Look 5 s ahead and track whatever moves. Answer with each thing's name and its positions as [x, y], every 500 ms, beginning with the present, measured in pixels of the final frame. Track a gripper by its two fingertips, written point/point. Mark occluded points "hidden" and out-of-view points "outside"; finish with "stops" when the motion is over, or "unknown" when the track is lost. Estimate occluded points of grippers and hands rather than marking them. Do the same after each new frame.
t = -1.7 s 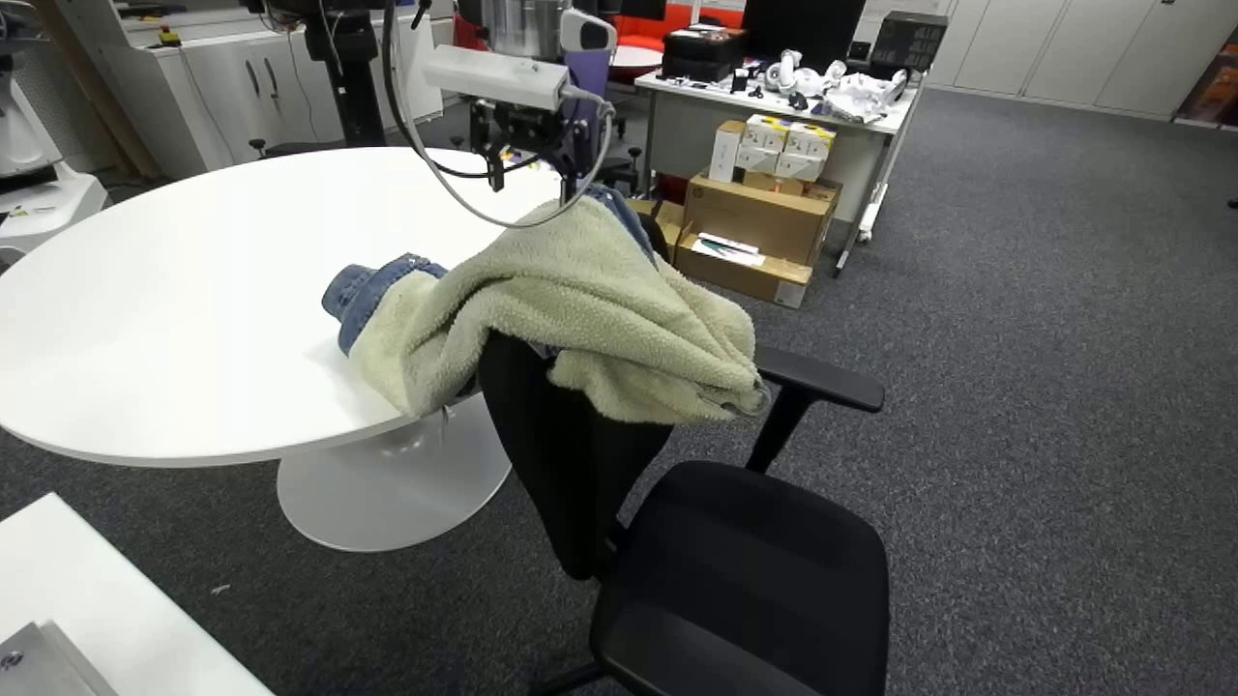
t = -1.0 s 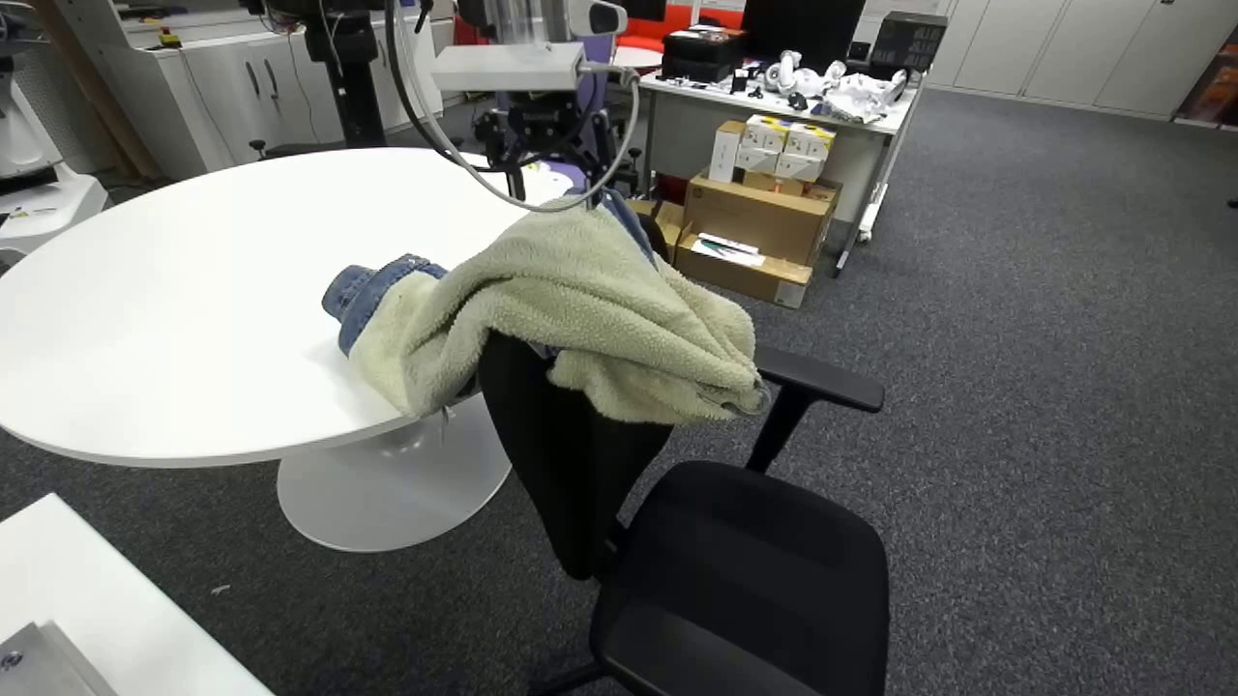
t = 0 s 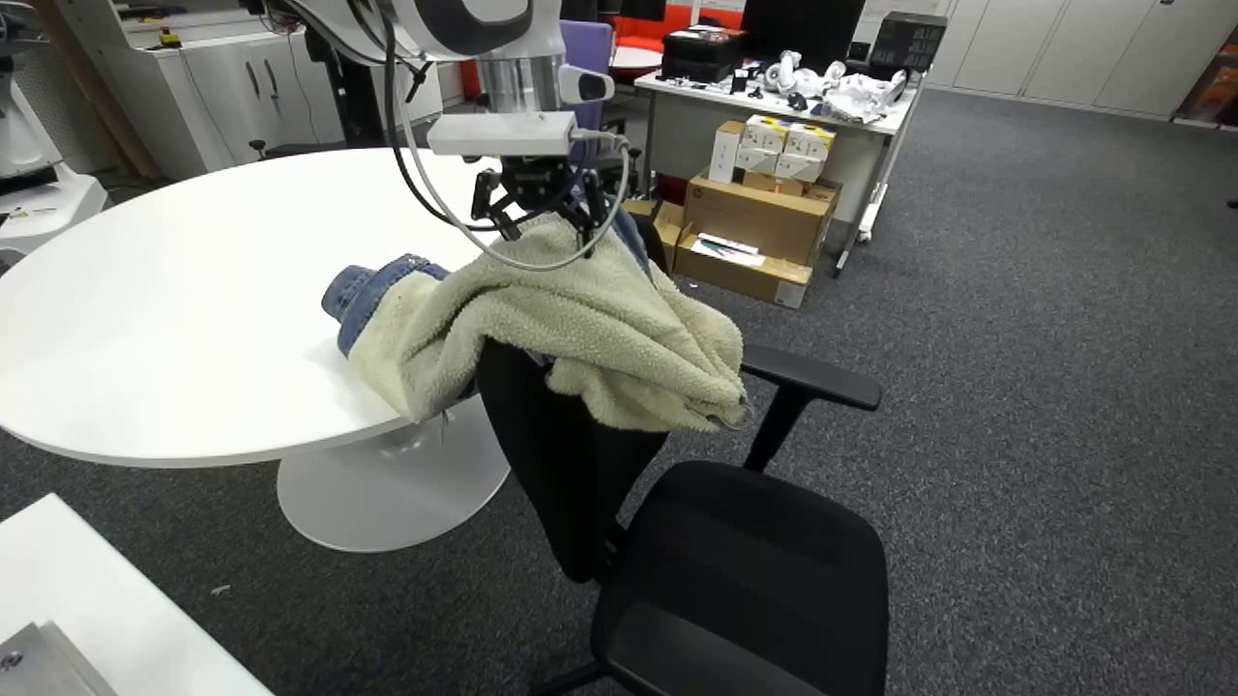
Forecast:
gripper: [583, 260]/[517, 258] [574, 245]/[508, 234] [570, 253]/[505, 237] [569, 262]/[504, 246] [567, 278]/[502, 268] [560, 271]/[509, 268] [546, 266]/[517, 266] [537, 271]/[522, 271] [573, 276]/[520, 274] [597, 257]/[531, 262] [598, 272]/[532, 278]

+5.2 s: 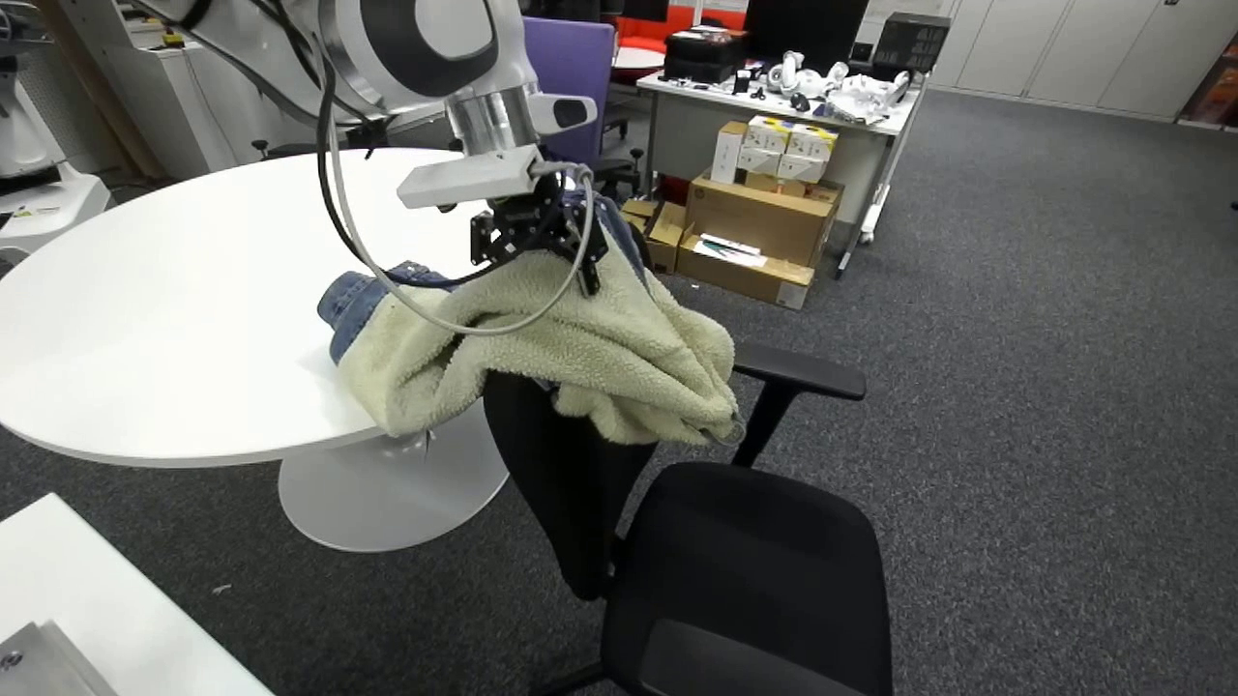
gripper: [591, 296]/[526, 299] [589, 296]/[525, 295] [585, 288]/[519, 274] [576, 282]/[510, 259] [572, 297]/[507, 272] [573, 293]/[506, 274] [564, 278]/[499, 279] [566, 282]/[500, 285] [564, 285]/[523, 286] [572, 297]/[560, 297] [583, 314]/[582, 314]

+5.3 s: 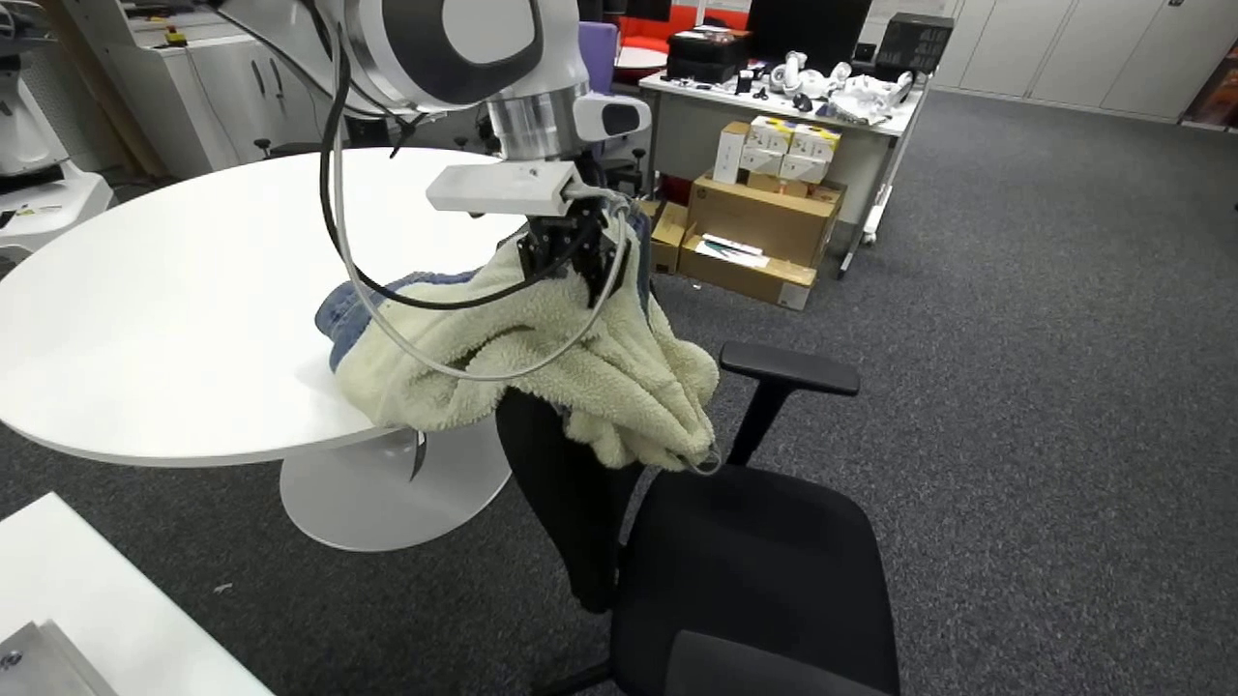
denim jacket with cream fleece lining: [534, 342] [550, 351] [569, 343] [589, 334] [606, 328] [607, 336] [603, 345] stops
black office chair: [691, 526] [716, 533] [727, 532] [736, 530] stops
gripper: [591, 320]/[591, 320] [627, 338]/[627, 338] [671, 335]/[671, 335] [687, 278]/[687, 278] [724, 264]/[724, 264] [760, 301]/[760, 301] [728, 391]/[707, 380] [765, 370]/[708, 347] [778, 240]/[706, 226] [590, 171]/[527, 163] [448, 273]/[389, 264]

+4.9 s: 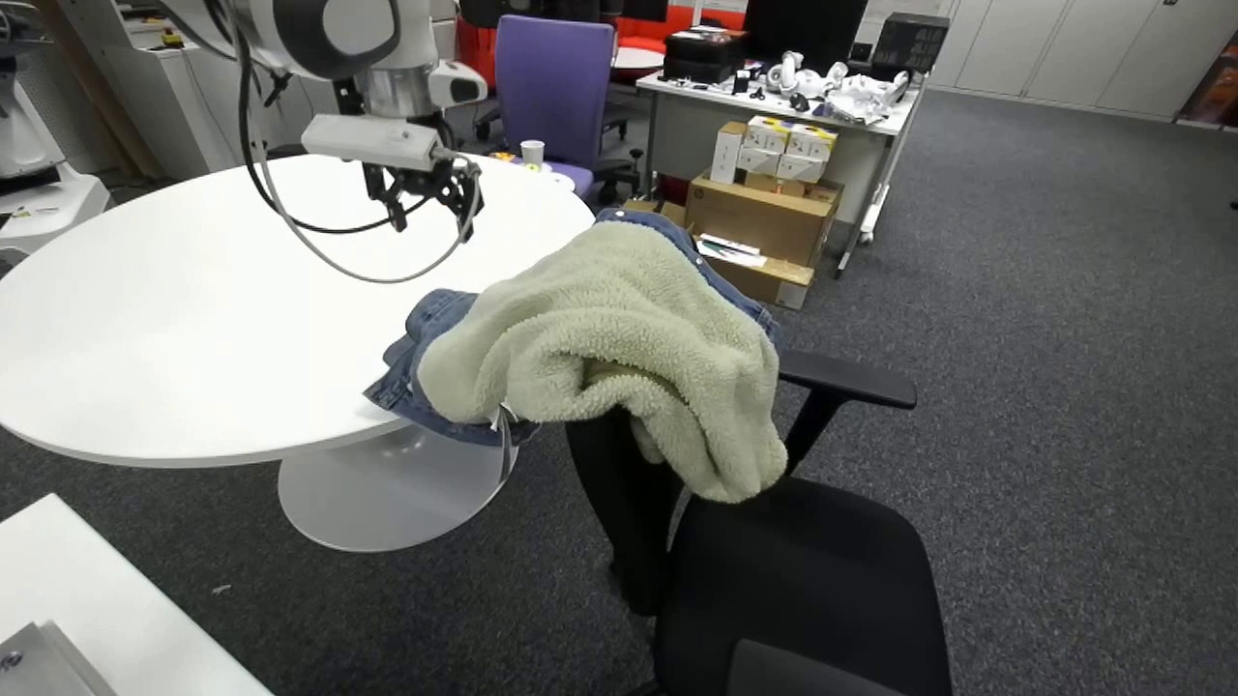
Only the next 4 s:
denim jacket with cream fleece lining: [598, 352] [600, 355] [611, 367] [627, 379] [659, 393] [682, 395] [681, 383] stops
black office chair: [743, 530] [743, 530] [747, 533] [757, 538] [780, 543] stops
gripper: [465, 241]/[405, 232] [462, 351]/[406, 338] [519, 385]/[464, 370] [559, 404]/[504, 390] [590, 435]/[537, 420] [591, 415]/[537, 404] [542, 309]/[486, 303] [496, 230]/[439, 228] [378, 325]/[315, 323]

